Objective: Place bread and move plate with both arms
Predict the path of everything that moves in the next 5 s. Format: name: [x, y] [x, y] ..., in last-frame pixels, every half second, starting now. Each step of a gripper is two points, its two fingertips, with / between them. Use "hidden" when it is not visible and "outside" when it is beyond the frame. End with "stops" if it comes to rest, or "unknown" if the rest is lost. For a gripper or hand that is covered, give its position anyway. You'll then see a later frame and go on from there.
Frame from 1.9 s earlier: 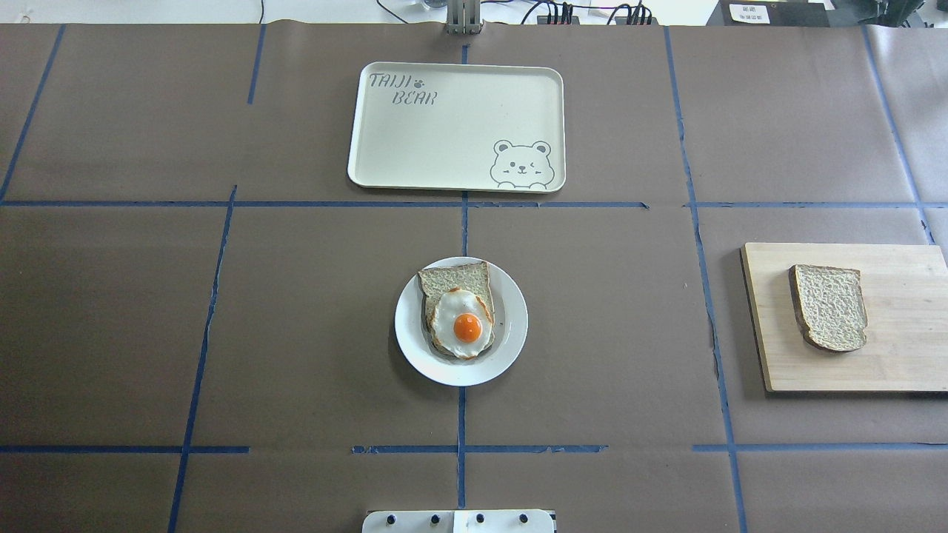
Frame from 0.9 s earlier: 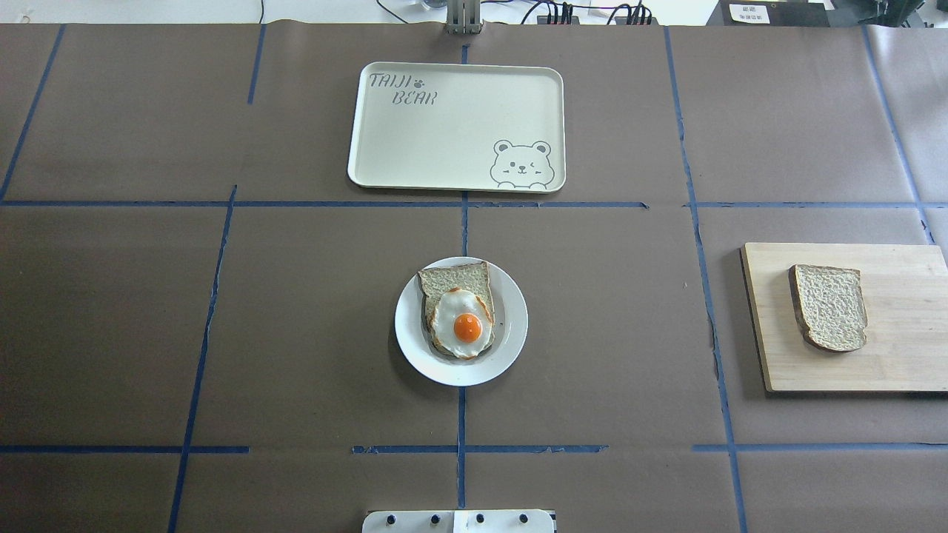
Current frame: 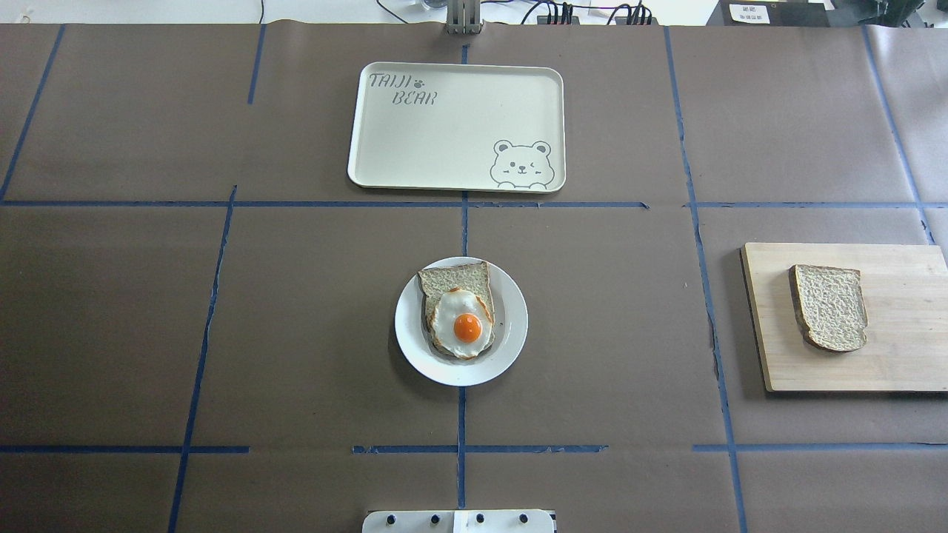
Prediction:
plain bread slice: [829, 306] [829, 306] [829, 306] [829, 306] [824, 306] [815, 310] [804, 311] [776, 294] [650, 256] [524, 257] [460, 284]
robot's right gripper: outside [895, 285]/[939, 291] [854, 304]/[892, 311] [842, 319]/[877, 324] [841, 322]/[868, 327] [844, 323]/[847, 324] [838, 323]/[840, 324] [818, 308]/[820, 309] [695, 261]/[696, 261] [538, 259]/[540, 260] [490, 296]/[492, 296]

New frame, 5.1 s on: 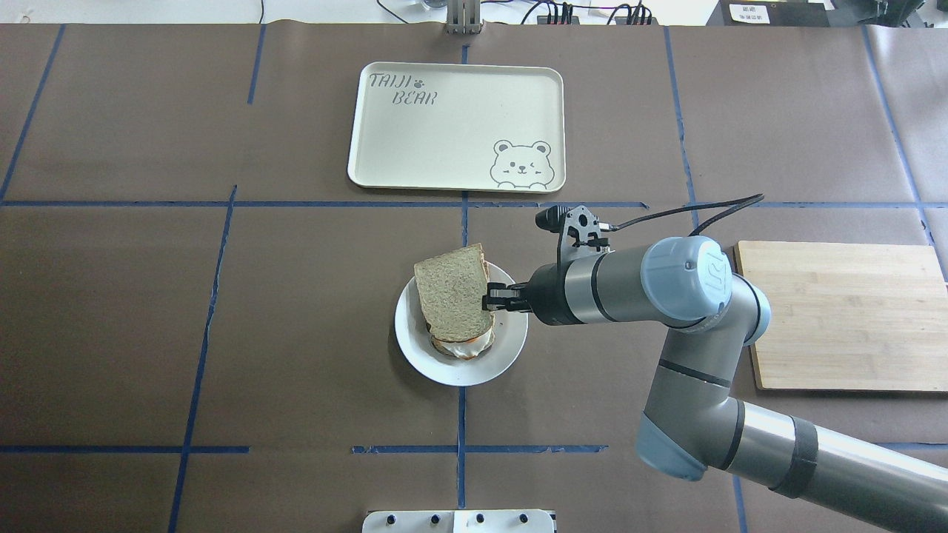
robot's left gripper: outside outside outside outside outside outside [67, 231]/[114, 229] [246, 275]/[290, 260] [357, 338]/[396, 318] [383, 334]/[411, 309] [390, 332]/[410, 313]
robot's right gripper: [486, 303]/[488, 304] [483, 319]/[485, 319] [487, 315]/[490, 315] [507, 277]/[545, 287] [598, 216]/[650, 223] [751, 196]/[804, 187] [939, 231]/outside outside outside stops

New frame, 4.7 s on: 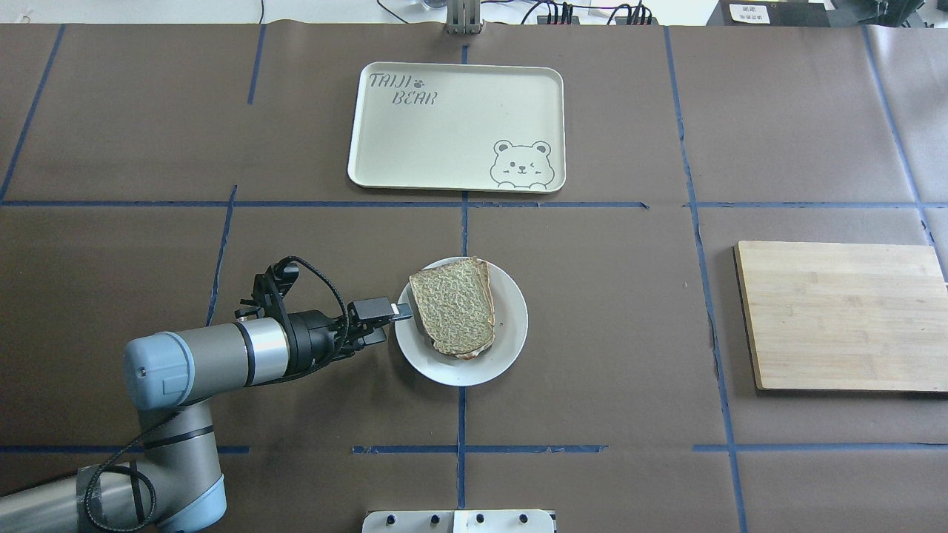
plain bread slice: [453, 306] [455, 306] [457, 305] [460, 305] [464, 305] [466, 305] [472, 302] [466, 257] [448, 163] [456, 111] [457, 110]
white round plate: [461, 321] [462, 320] [465, 320] [469, 320] [473, 320] [475, 321] [481, 317] [476, 273] [458, 177] [466, 122] [467, 120]
bread slice with fried egg: [458, 311] [459, 310] [461, 309] [464, 309] [468, 309] [470, 309] [476, 306] [470, 262] [452, 169] [460, 117] [461, 115]
robot's left gripper: [387, 332]/[412, 309] [393, 332]/[410, 315] [409, 329]/[418, 320] [411, 330]/[420, 321] [422, 338]/[429, 331] [425, 343]/[430, 339] [437, 336]/[438, 335] [429, 298]/[430, 296] [421, 195]/[422, 193] [437, 146]/[438, 144] [435, 146]/[440, 135]

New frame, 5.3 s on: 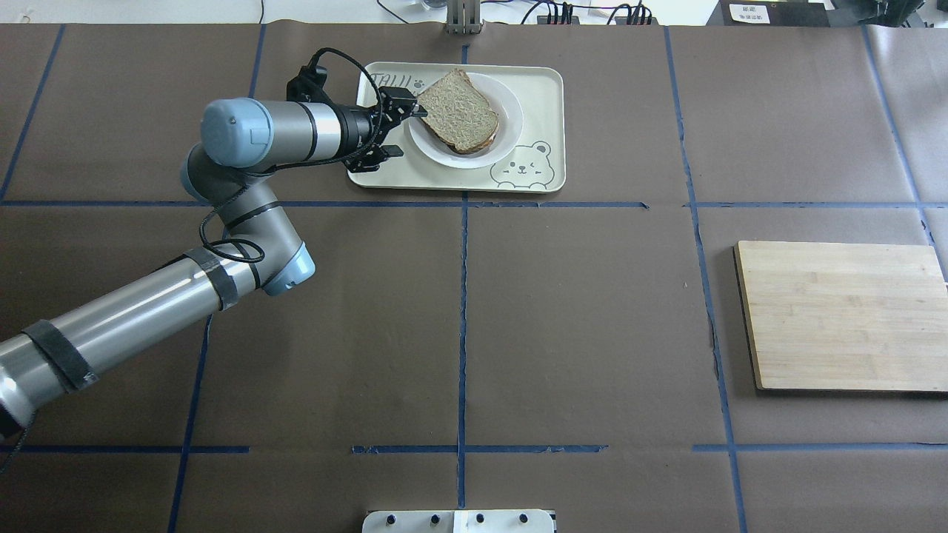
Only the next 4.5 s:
robot's left gripper: [403, 150]/[425, 116] [341, 170]/[387, 149] [230, 169]/[287, 179] [44, 155]/[102, 180] outside outside outside stops

